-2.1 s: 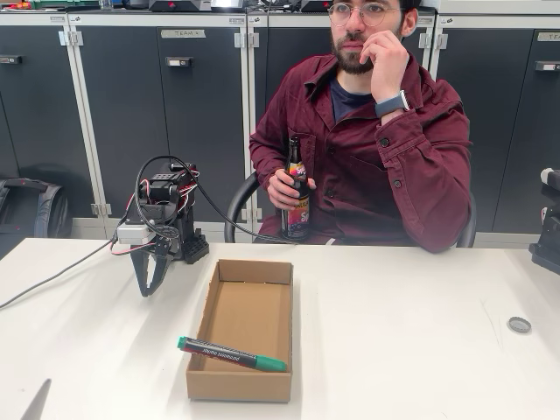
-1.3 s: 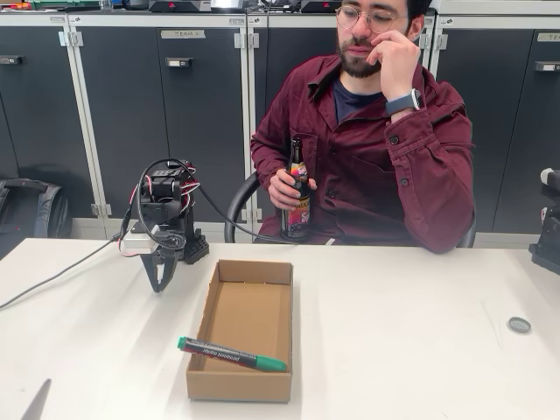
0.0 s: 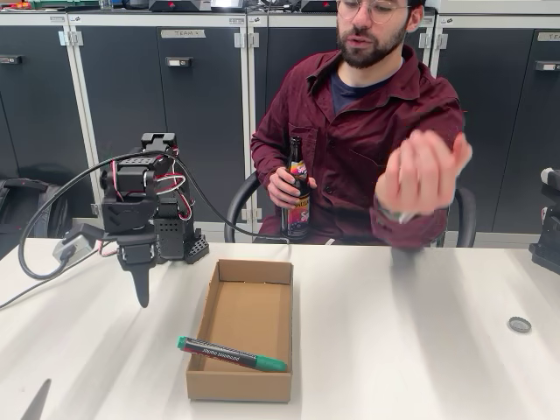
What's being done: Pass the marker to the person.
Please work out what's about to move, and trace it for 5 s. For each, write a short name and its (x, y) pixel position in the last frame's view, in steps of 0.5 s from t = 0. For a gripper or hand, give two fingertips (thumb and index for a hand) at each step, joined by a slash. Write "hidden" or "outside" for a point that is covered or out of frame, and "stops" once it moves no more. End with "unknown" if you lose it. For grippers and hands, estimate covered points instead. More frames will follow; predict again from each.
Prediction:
hand on the right: (462, 136)/(431, 132) (437, 198)/(401, 216) (411, 260)/(371, 300) (367, 224)/(360, 265) (282, 220)/(255, 243) (274, 231)/(244, 255) (267, 242)/(233, 266) (264, 250)/(224, 275) (274, 247)/(223, 271) (270, 244)/(227, 271) (280, 240)/(236, 265)
gripper: (145, 300)/(145, 307) (186, 306)/(187, 316) (205, 319)/(205, 328) (194, 331)/(193, 340) (190, 341)/(189, 350) (197, 347)/(197, 358) (207, 354)/(208, 365) (213, 358)/(215, 370) (219, 358)/(221, 370) (222, 355)/(225, 367) (223, 352)/(226, 362)

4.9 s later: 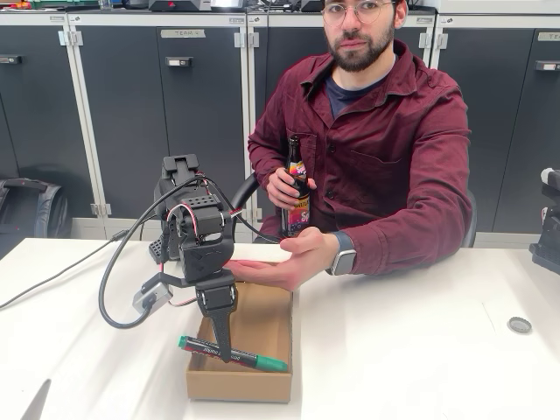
green-capped marker: (233, 354) (231, 351) (232, 342) (242, 308) (252, 270) (262, 238) (271, 222) (276, 215) (274, 218) (272, 230) (288, 237)
hand on the right: (281, 244)/(229, 268) (278, 222)/(262, 255) (277, 206)/(280, 248) (277, 218)/(242, 266) (300, 229)/(253, 267) (312, 236)/(241, 262) (305, 226)/(251, 243) (291, 202)/(276, 221) (289, 204)/(279, 223) (274, 220)/(269, 238) (292, 221)/(276, 241)
gripper: (223, 352)/(226, 363) (222, 352)/(223, 356) (220, 345)/(221, 348) (233, 313)/(236, 314) (246, 275)/(250, 274) (256, 244)/(261, 241) (268, 227)/(273, 224) (277, 218)/(283, 215) (271, 226)/(278, 222) (266, 219)/(293, 199) (177, 251)/(198, 236)

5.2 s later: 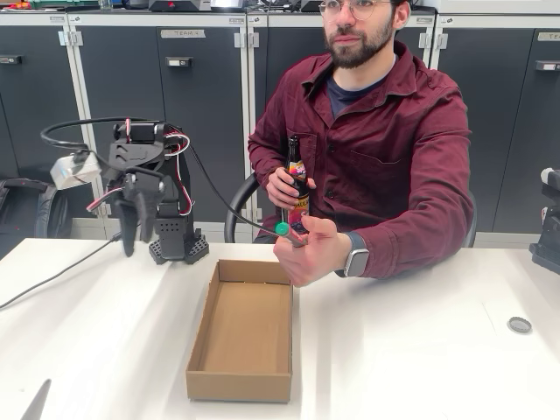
green-capped marker: (296, 240) (300, 215) (294, 169) (316, 108) (353, 78) (370, 80) (360, 84) (356, 88) (354, 98) (356, 126) (376, 158)
hand on the right: (303, 220)/(282, 241) (303, 206)/(289, 223) (296, 167)/(283, 183) (316, 104)/(303, 115) (357, 61)/(345, 84) (367, 61)/(362, 102) (352, 69)/(351, 101) (347, 73)/(347, 105) (345, 83)/(347, 114) (345, 115)/(351, 143) (369, 149)/(370, 171)
gripper: (131, 260)/(148, 249) (124, 278)/(139, 271) (122, 271)/(135, 263) stops

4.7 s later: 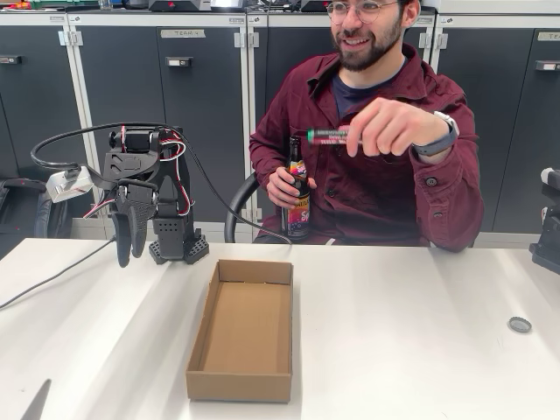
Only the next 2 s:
green-capped marker: (357, 137) (389, 172) (378, 171) (362, 160) (347, 146)
hand on the right: (345, 128)/(353, 155) (385, 163)/(382, 182) (374, 162)/(370, 181) (359, 152)/(351, 170) (347, 137)/(333, 153)

